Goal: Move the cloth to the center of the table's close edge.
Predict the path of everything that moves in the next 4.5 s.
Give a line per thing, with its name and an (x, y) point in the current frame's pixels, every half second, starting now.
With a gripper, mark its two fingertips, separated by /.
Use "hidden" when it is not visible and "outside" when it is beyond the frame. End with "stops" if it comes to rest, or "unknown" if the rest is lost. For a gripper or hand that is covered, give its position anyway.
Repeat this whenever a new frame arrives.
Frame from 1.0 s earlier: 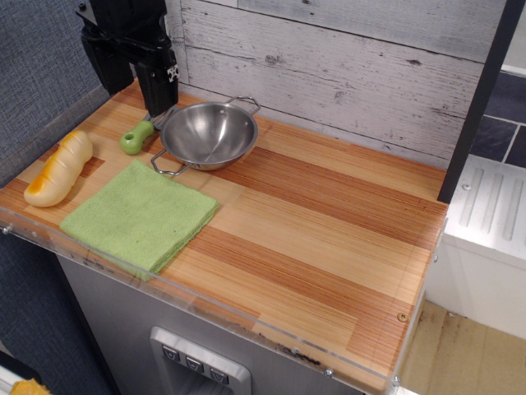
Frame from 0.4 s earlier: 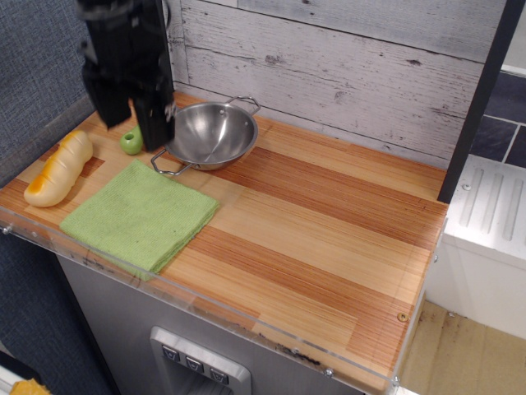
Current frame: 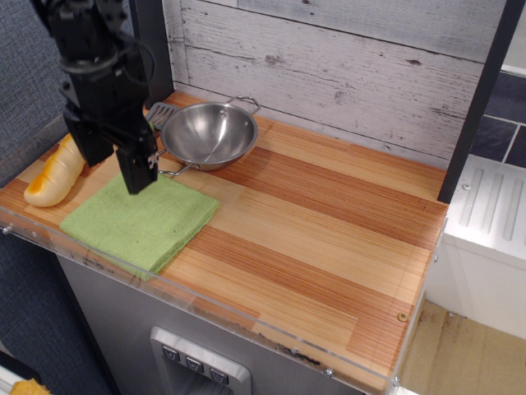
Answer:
green cloth: (141, 217) (141, 217) (141, 217) (147, 220) (178, 234) (209, 248) (240, 263) stops
black robot gripper: (98, 161)/(138, 190) (101, 185)/(142, 211) (103, 203)/(142, 230) (113, 223)/(152, 252) (161, 243)/(203, 275) (209, 262)/(254, 299) (256, 282)/(305, 322) (237, 187)/(290, 229) (186, 156)/(234, 191) (156, 151)/(208, 177)

